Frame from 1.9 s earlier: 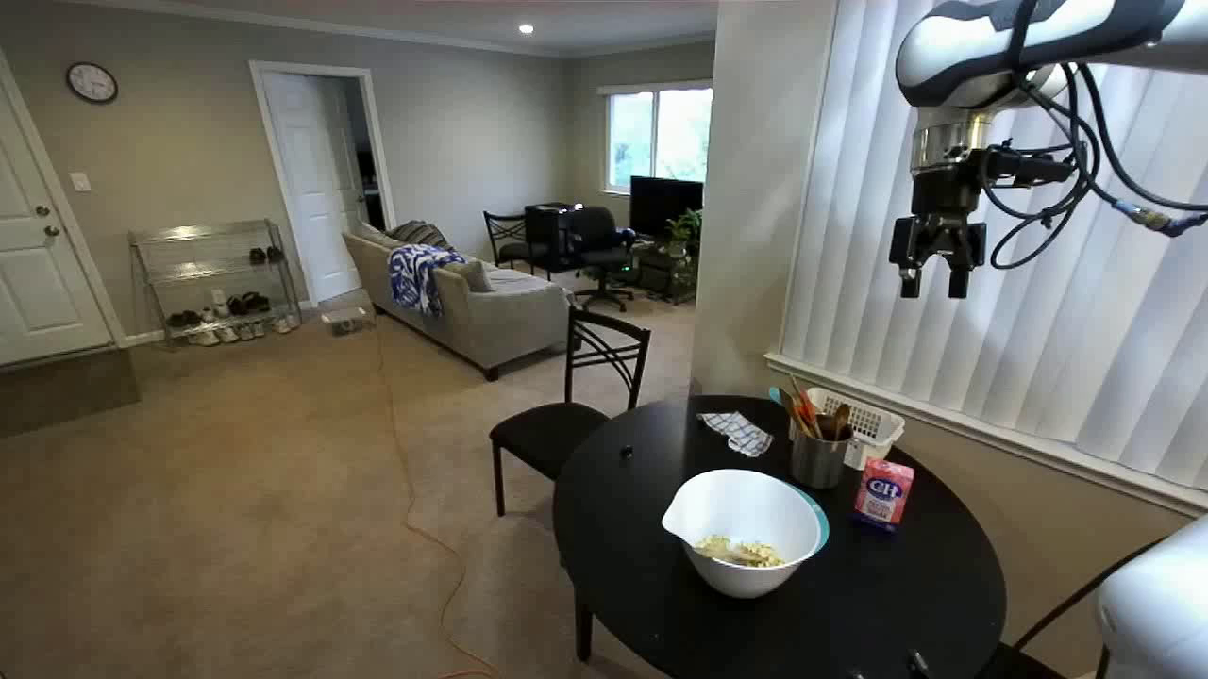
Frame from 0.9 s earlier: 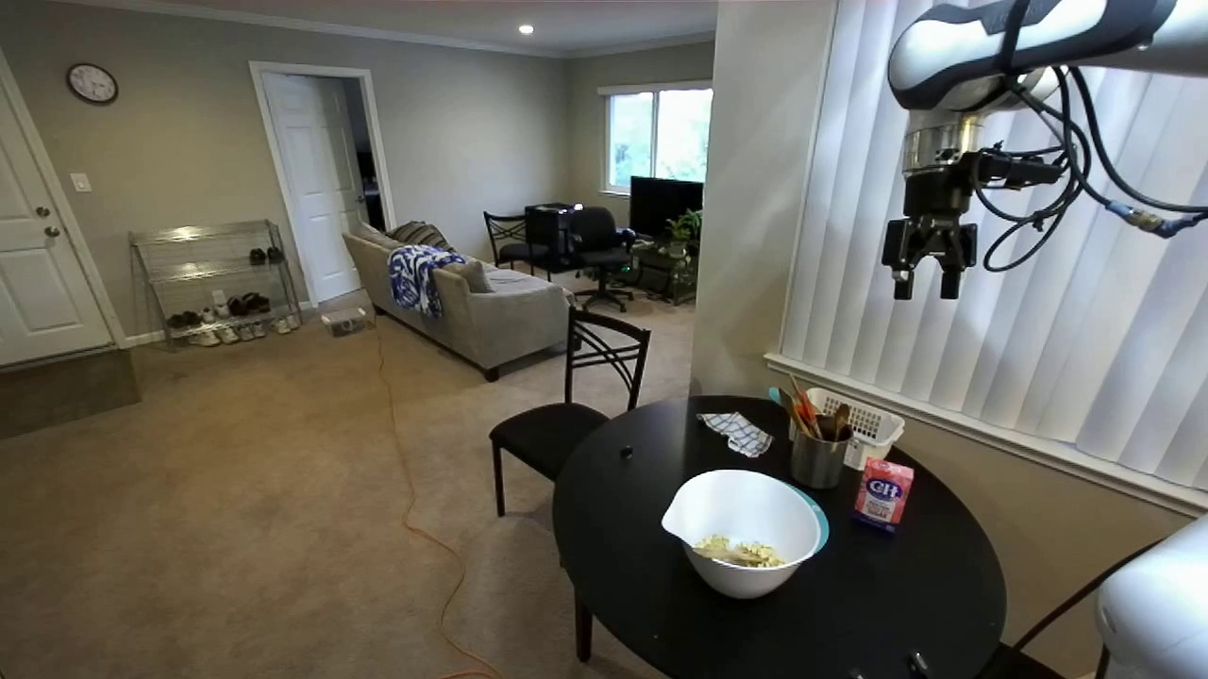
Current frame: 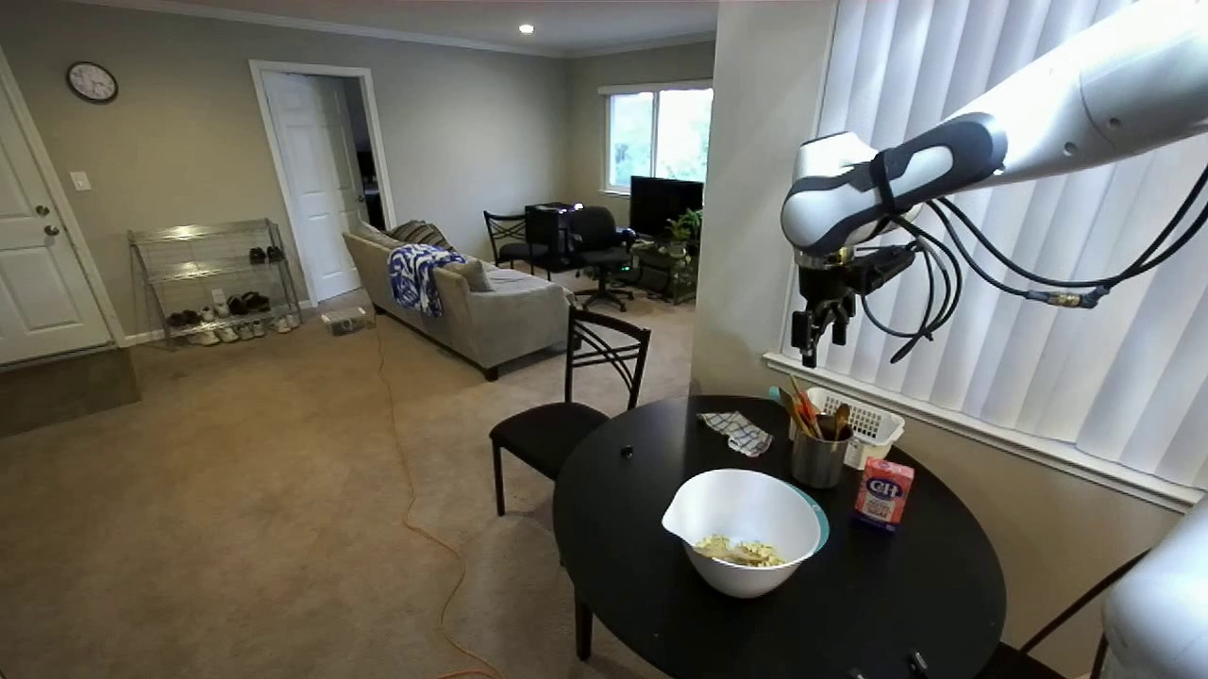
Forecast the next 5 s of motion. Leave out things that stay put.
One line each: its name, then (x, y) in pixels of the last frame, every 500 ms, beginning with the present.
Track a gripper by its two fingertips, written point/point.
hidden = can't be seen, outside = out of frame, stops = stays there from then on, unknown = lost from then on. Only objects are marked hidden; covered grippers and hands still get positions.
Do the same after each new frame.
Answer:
gripper: (839, 344)/(812, 365) (836, 350)/(810, 374) (827, 356)/(802, 380) (773, 395)/(753, 422) (760, 411)/(742, 443) (758, 413)/(740, 444) (754, 416)/(735, 447) (746, 410)/(729, 445) (753, 410)/(739, 448) (753, 410)/(738, 447) (740, 411)/(718, 448)

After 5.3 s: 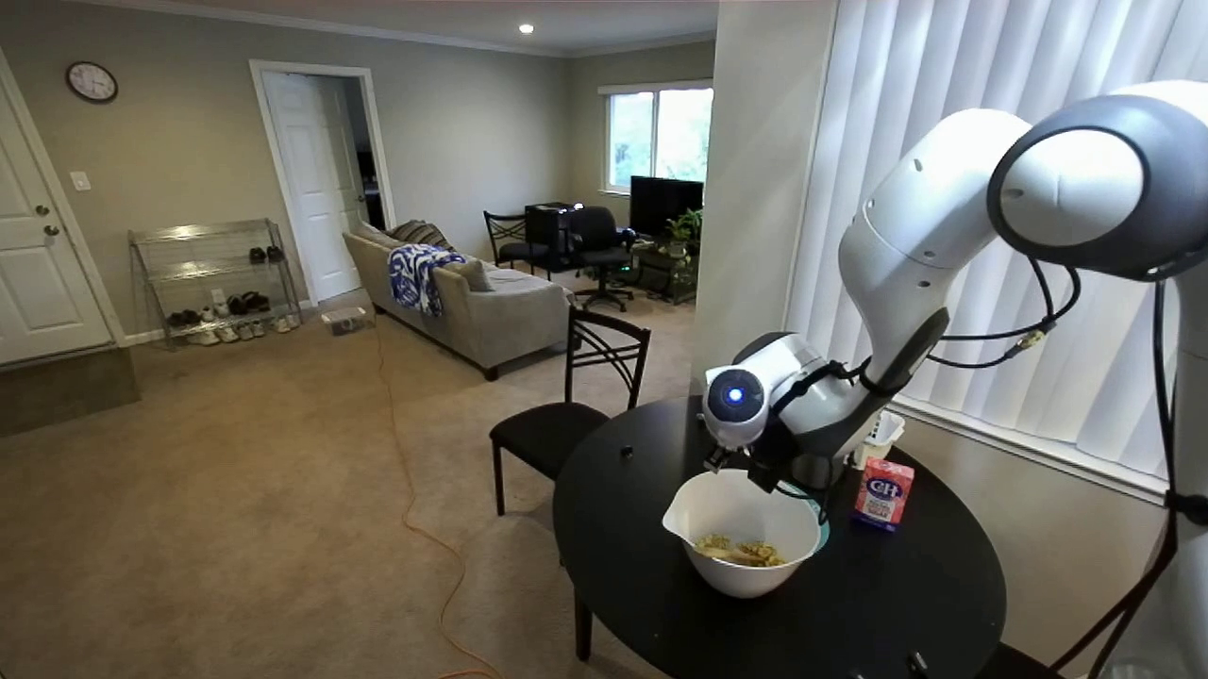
gripper: (747, 422)/(721, 458) (738, 458)/(712, 497) (719, 471)/(698, 514) (723, 472)/(702, 516) (735, 532)/(710, 578) (714, 535)/(690, 579) (720, 536)/(701, 580) (703, 522)/(687, 567) (701, 523)/(685, 568) stops

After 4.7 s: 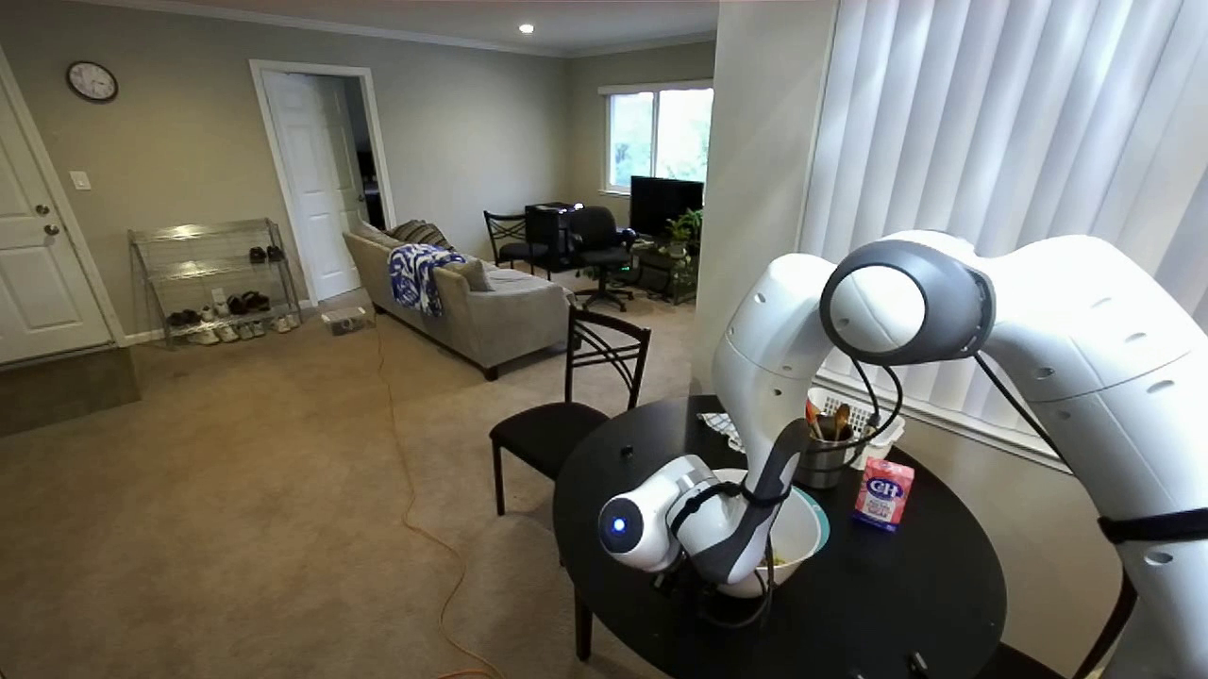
gripper: (700, 534)/(679, 577) (700, 529)/(680, 571) (701, 525)/(682, 569) (706, 524)/(687, 567) (713, 528)/(698, 560) (709, 539)/(704, 550) (706, 543)/(703, 548) (699, 510)/(696, 515) (707, 471)/(702, 475) (708, 475)/(702, 477) (728, 481)/(722, 482)

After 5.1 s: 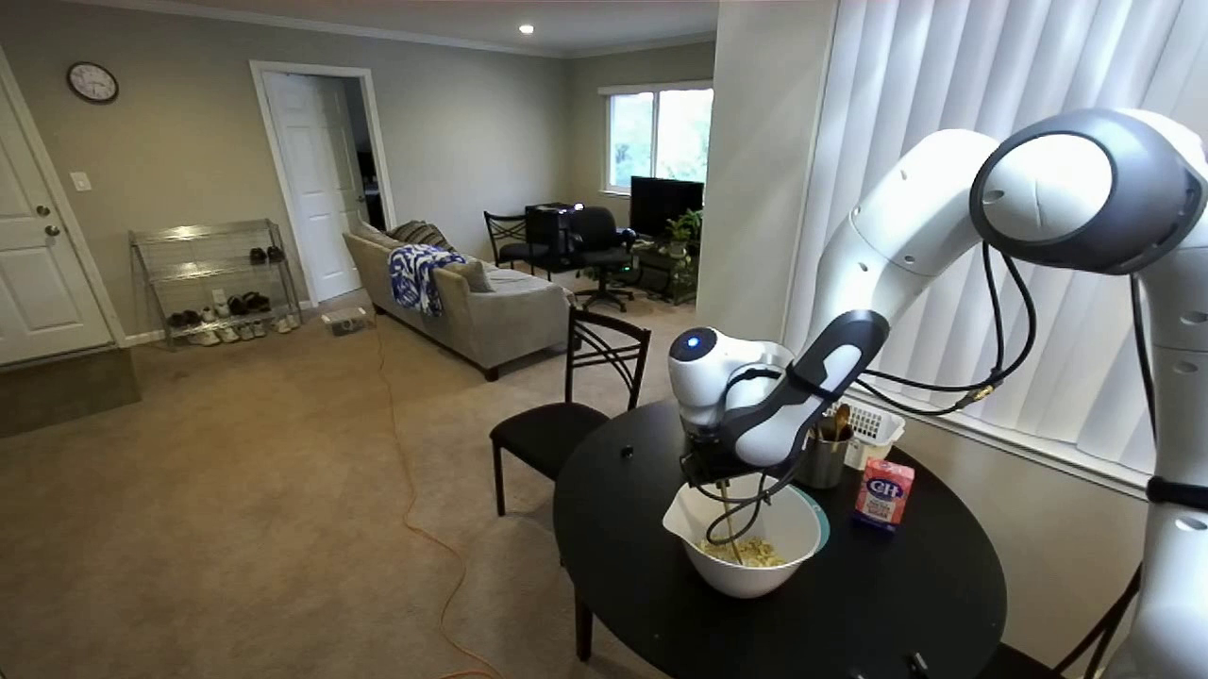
wooden spoon: (729, 522) (729, 522) (725, 515) (720, 514) (729, 513) (743, 515) (750, 521) (716, 512) (708, 504) (733, 504) (756, 513)
gripper: (725, 481)/(719, 482) (725, 481)/(719, 482) (716, 459)/(710, 460) (718, 473)/(713, 472) (729, 467)/(724, 466) (746, 466)/(741, 465) (756, 477)/(750, 475) (720, 465)/(715, 464) (710, 450)/(704, 449) (728, 451)/(722, 450) (745, 459)/(740, 458)

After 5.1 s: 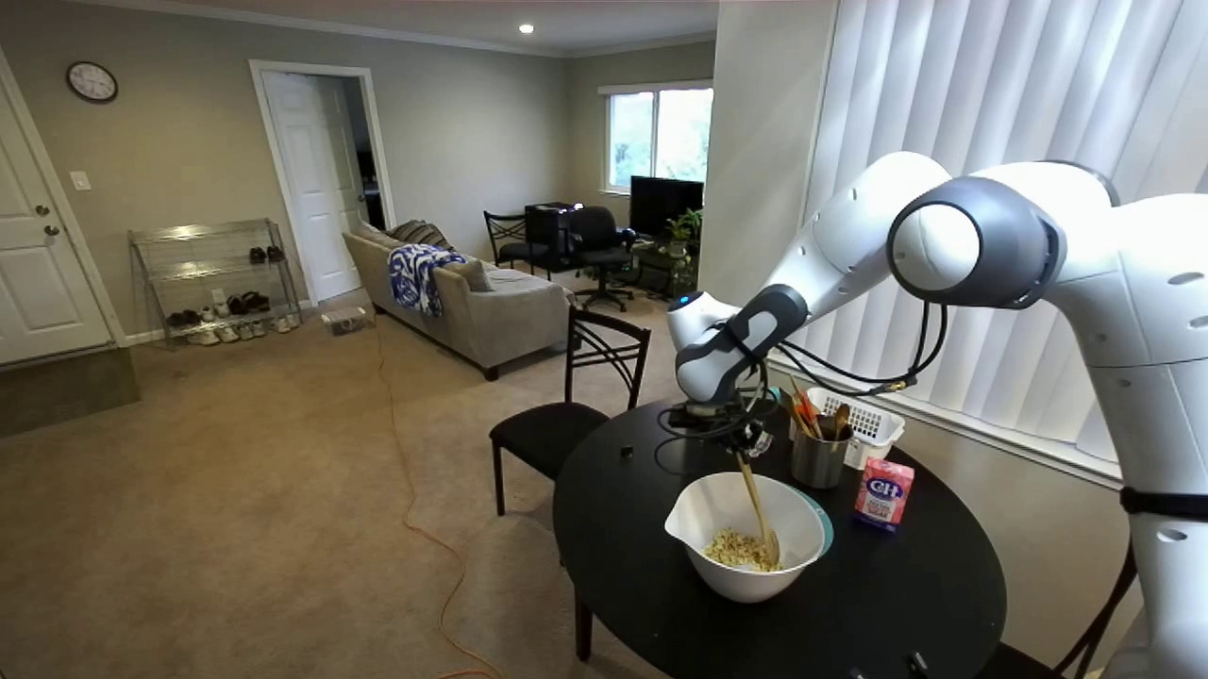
wooden spoon: (759, 515) (757, 522) (734, 522) (714, 518) (706, 509) (711, 509) (730, 509) (738, 517) (723, 518) (700, 513) (699, 513)
gripper: (747, 460)/(742, 460) (746, 473)/(740, 472) (725, 479)/(720, 478) (707, 470)/(702, 469) (706, 465)/(701, 463) (712, 458)/(707, 457) (725, 462)/(720, 461) (733, 474)/(728, 474) (714, 475)/(709, 475) (699, 469)/(694, 468) (701, 461)/(696, 459)

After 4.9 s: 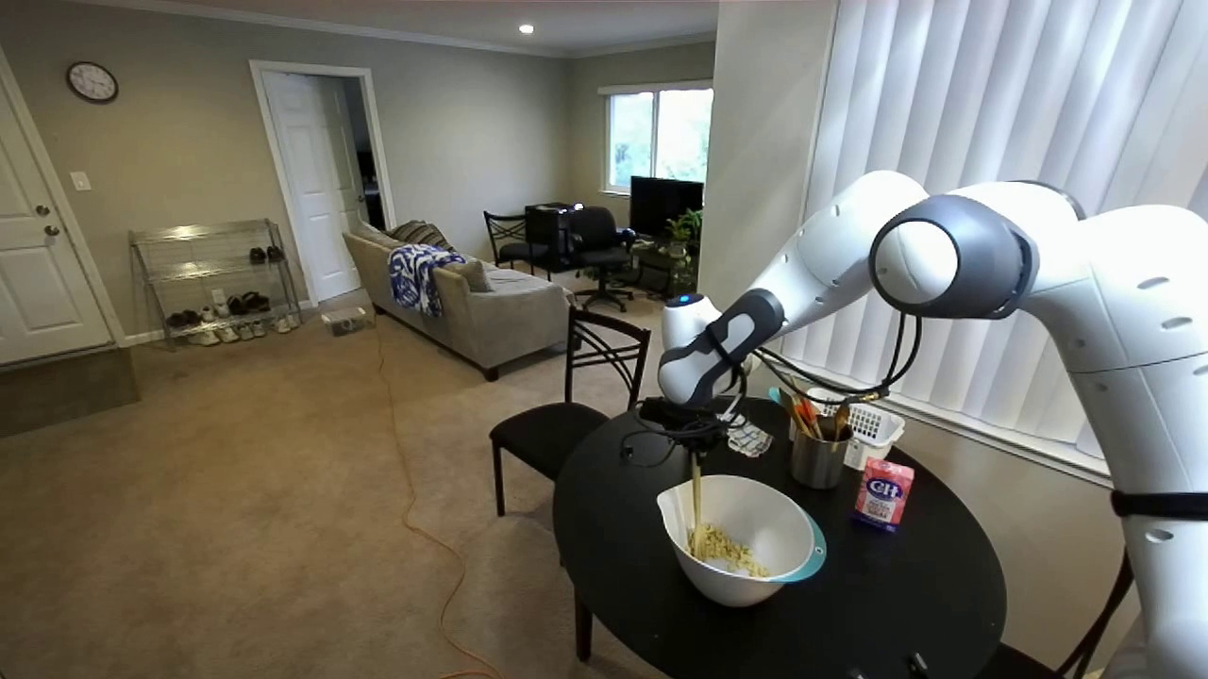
wooden spoon: (697, 513) (715, 511) (727, 520) (713, 521) (702, 516) (707, 513) (725, 513) (728, 515) (708, 516) stops
gripper: (700, 462)/(695, 460) (711, 458)/(706, 457) (725, 475)/(720, 475) (709, 476)/(703, 475) (706, 468)/(701, 466) (706, 461)/(702, 459) (718, 457)/(714, 456) (722, 465)/(717, 464) (708, 474)/(702, 474) (694, 470)/(688, 469) (696, 463)/(691, 462)

